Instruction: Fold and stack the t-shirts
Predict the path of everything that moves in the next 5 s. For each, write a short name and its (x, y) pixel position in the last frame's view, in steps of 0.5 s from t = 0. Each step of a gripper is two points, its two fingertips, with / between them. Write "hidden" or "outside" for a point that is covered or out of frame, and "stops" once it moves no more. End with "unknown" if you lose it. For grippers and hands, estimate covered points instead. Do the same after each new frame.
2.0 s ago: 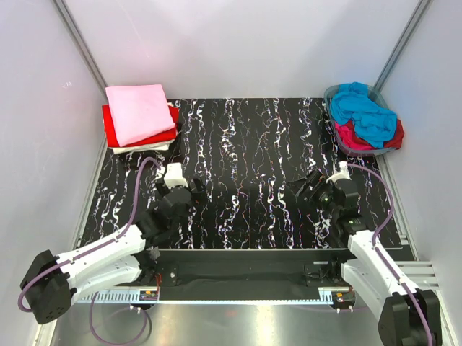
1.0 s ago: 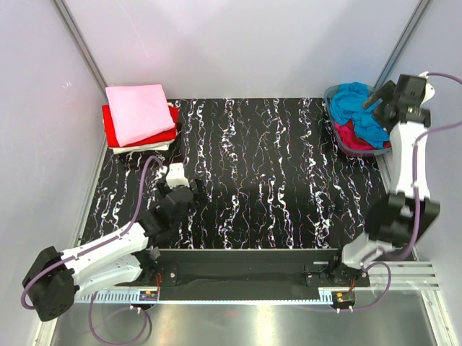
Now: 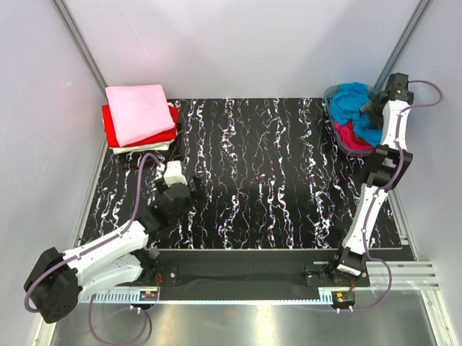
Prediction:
blue t-shirt: (363, 114) (362, 114) (323, 90) (293, 168) (292, 170) (292, 170) (271, 175) (187, 185) (180, 183) (180, 183) (188, 182)
robot's left gripper: (179, 188)/(203, 186) (179, 188)/(202, 184) (175, 187)/(197, 182) (174, 189)/(196, 184) (216, 188)/(238, 188) (251, 188)/(268, 188) (224, 178)/(224, 178) (170, 181)/(193, 173) (164, 205)/(186, 196) (160, 203)/(182, 192) (158, 218)/(177, 207)
robot's right gripper: (361, 116)/(371, 126) (362, 115)/(362, 115) (348, 52)/(348, 52) (328, 157)/(342, 177) (317, 178)/(331, 196) (313, 179)/(327, 197) (313, 179)/(327, 197) (312, 181)/(326, 198) (255, 205)/(275, 213) (231, 198)/(248, 202) (257, 183)/(257, 183)

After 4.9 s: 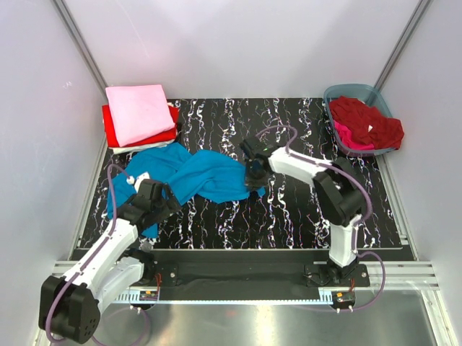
blue t-shirt: (179, 182) (251, 178) (266, 177) (266, 177) (266, 177) (266, 177) (266, 175) (266, 177) stops
robot's left gripper: (158, 217)/(178, 206) (159, 215)/(178, 205) (187, 210)/(206, 206) (222, 186)/(236, 185) (225, 192)/(236, 192) (227, 191)/(229, 191) (210, 174)/(210, 174) (189, 172)/(189, 172) (198, 205)/(198, 205) (206, 208)/(206, 208) (207, 208)/(207, 208)
robot's right gripper: (249, 190)/(249, 190) (295, 156)/(318, 165) (271, 187)/(291, 193) (269, 202)/(284, 208) (267, 200)/(281, 205) (267, 202)/(281, 207) (277, 192)/(293, 201) (297, 182)/(310, 194) (281, 148)/(297, 157) (280, 145)/(288, 149) (289, 149)/(289, 149)

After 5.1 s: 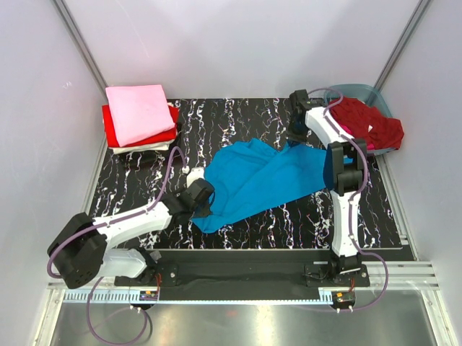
blue t-shirt: (265, 179) (257, 169) (261, 181) (261, 182) (261, 182) (261, 182) (261, 182) (261, 182) (261, 182) (261, 182) (258, 171)
robot's left gripper: (208, 208)/(208, 208) (202, 205)/(202, 205) (196, 204)/(196, 204) (196, 207)/(196, 207) (196, 208)/(196, 208) (196, 208)/(196, 208) (196, 208)/(196, 208) (196, 208)/(196, 208) (196, 208)/(196, 208) (196, 208)/(196, 208) (177, 185)/(177, 185)
robot's right gripper: (291, 146)/(291, 146) (324, 148)/(332, 154) (317, 181)/(336, 199) (300, 202)/(310, 208) (298, 201)/(310, 207) (301, 201)/(311, 205) (305, 201)/(305, 201) (302, 198)/(310, 201) (301, 205)/(307, 208) (305, 206)/(305, 206) (325, 163)/(325, 163)

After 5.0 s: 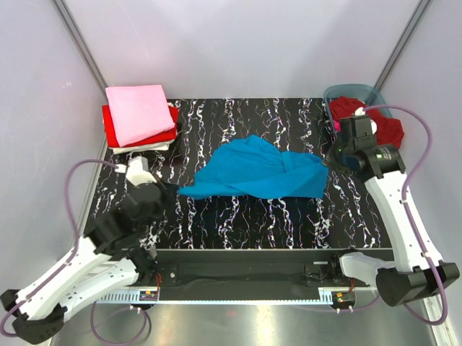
blue t-shirt: (258, 171) (252, 182) (247, 211) (266, 203) (259, 185) (254, 173) stops
robot's left gripper: (177, 185)/(177, 185) (107, 146)/(107, 146) (11, 140)/(11, 141) (189, 67)/(190, 67) (192, 126)/(212, 128) (189, 167)/(213, 167) (196, 240)/(218, 245) (197, 253)/(219, 254) (212, 252)/(219, 253) (216, 243)/(216, 243) (202, 239)/(202, 239)
robot's right gripper: (325, 163)/(325, 163) (381, 126)/(381, 126) outside (334, 101)/(334, 101) (311, 124)/(330, 134) (312, 152)/(332, 166) (310, 173)/(330, 188) (310, 176)/(330, 190) (309, 183)/(329, 196) (315, 186)/(334, 202) (330, 201)/(339, 220)

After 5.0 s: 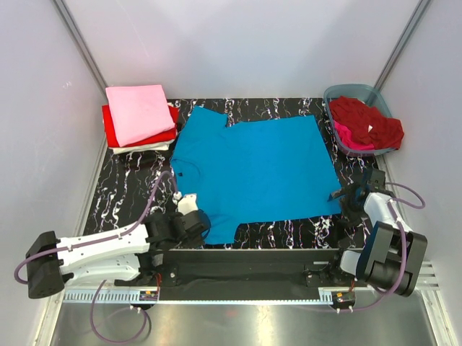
robot's left gripper: (201, 239)/(201, 239) (198, 237)/(198, 237) (196, 236)/(196, 236) (187, 237)/(187, 237) (186, 209)/(187, 209) (186, 178)/(186, 178) (186, 171)/(186, 171) (176, 164)/(189, 165) (164, 188)/(182, 184) (171, 210)/(187, 205) (175, 204)/(178, 203)
robot's right gripper: (330, 201)/(339, 220) (337, 204)/(338, 206) (337, 203)/(337, 203) (336, 204)/(336, 204) (332, 192)/(332, 192) (335, 180)/(335, 180) (333, 177)/(333, 177) (325, 156)/(336, 174) (328, 167)/(340, 185) (322, 188)/(333, 203) (326, 190)/(329, 194)

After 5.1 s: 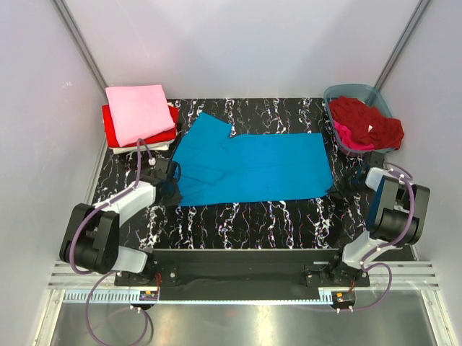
blue t-shirt: (248, 165) (250, 170) (252, 184) (253, 194) (253, 194) (253, 194) (253, 194) (254, 195) stops
robot's left gripper: (177, 202)/(177, 202) (176, 195)/(176, 195) (170, 207)/(176, 205) (158, 200)/(177, 195) (200, 124)/(214, 123) (198, 136)/(210, 134) (209, 136)/(215, 136) (207, 143)/(207, 143) (193, 145)/(193, 145) (197, 151)/(197, 151) (195, 150)/(195, 150)
robot's right gripper: (327, 192)/(328, 193) (336, 191)/(336, 191) (342, 194)/(347, 205) (344, 184)/(354, 207) (335, 180)/(345, 200) (329, 181)/(339, 200) (329, 182)/(339, 201) (322, 179)/(335, 198) (331, 152)/(342, 165) (324, 148)/(336, 157) (322, 158)/(332, 165)

